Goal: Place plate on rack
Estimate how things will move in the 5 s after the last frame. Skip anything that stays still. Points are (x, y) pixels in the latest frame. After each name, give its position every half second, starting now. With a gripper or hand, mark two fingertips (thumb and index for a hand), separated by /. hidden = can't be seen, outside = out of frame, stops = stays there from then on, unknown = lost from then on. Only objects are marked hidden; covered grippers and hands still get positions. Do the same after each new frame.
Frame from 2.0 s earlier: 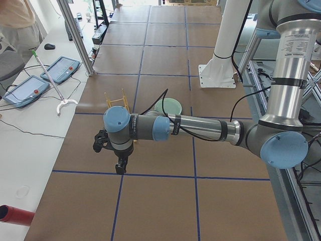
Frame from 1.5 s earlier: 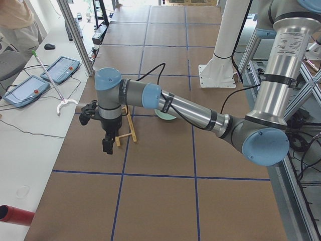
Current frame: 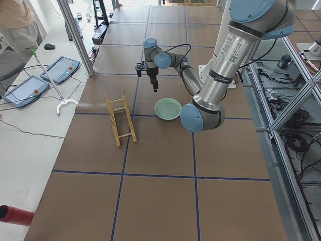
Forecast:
pale green plate: (168, 108) (168, 108) (168, 108) (168, 108) (168, 108) (166, 108) (147, 96) (125, 80) (107, 78) (99, 78) (98, 79)
robot's left gripper: (157, 93)/(154, 85) (162, 98)/(159, 91) (162, 102)/(161, 96) (162, 103)/(161, 97) (162, 103)/(161, 98) (163, 100)/(163, 99) (153, 83)/(153, 83) (123, 65)/(123, 64) (104, 62)/(104, 62) (102, 62)/(102, 62) (98, 63)/(98, 62)

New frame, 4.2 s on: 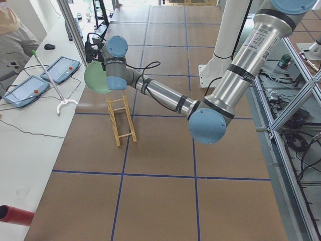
pale green plate: (99, 77) (98, 78) (97, 80) (98, 81) (102, 83) (107, 86) (109, 88) (110, 90) (111, 92) (112, 94) (113, 96)
robot's left gripper: (102, 61)/(102, 61) (100, 63)/(100, 62) (98, 65)/(98, 65) (107, 68)/(107, 67) (113, 72)/(113, 71) (114, 72)/(114, 72) (115, 75)/(116, 74) (115, 78)/(115, 78) (116, 79)/(116, 78) (116, 81)/(116, 81) (116, 82)/(116, 82)

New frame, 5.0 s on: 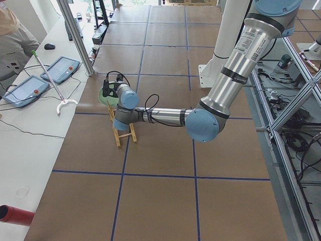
human hand: outside outside outside outside outside outside outside (36, 24)/(34, 28) (25, 35)/(23, 39) (21, 42)/(19, 45) (27, 41)/(25, 44)
robot's left gripper: (116, 82)/(116, 82) (116, 87)/(117, 77) (117, 86)/(119, 71) (116, 87)/(118, 72) (107, 113)/(110, 97) (96, 137)/(103, 123) (108, 169)/(116, 151) (120, 176)/(127, 158) (126, 176)/(134, 157) (134, 180)/(140, 162) (139, 181)/(143, 161)

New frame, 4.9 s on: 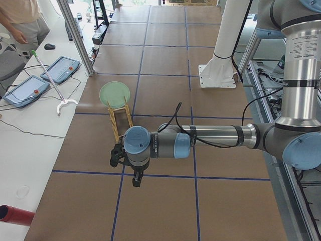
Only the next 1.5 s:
human hand: (27, 40)/(25, 43) (31, 44)/(29, 49) (35, 48)/(33, 54) (40, 51)/(38, 60)
robot's left gripper: (139, 182)/(143, 162) (136, 177)/(140, 158) stops

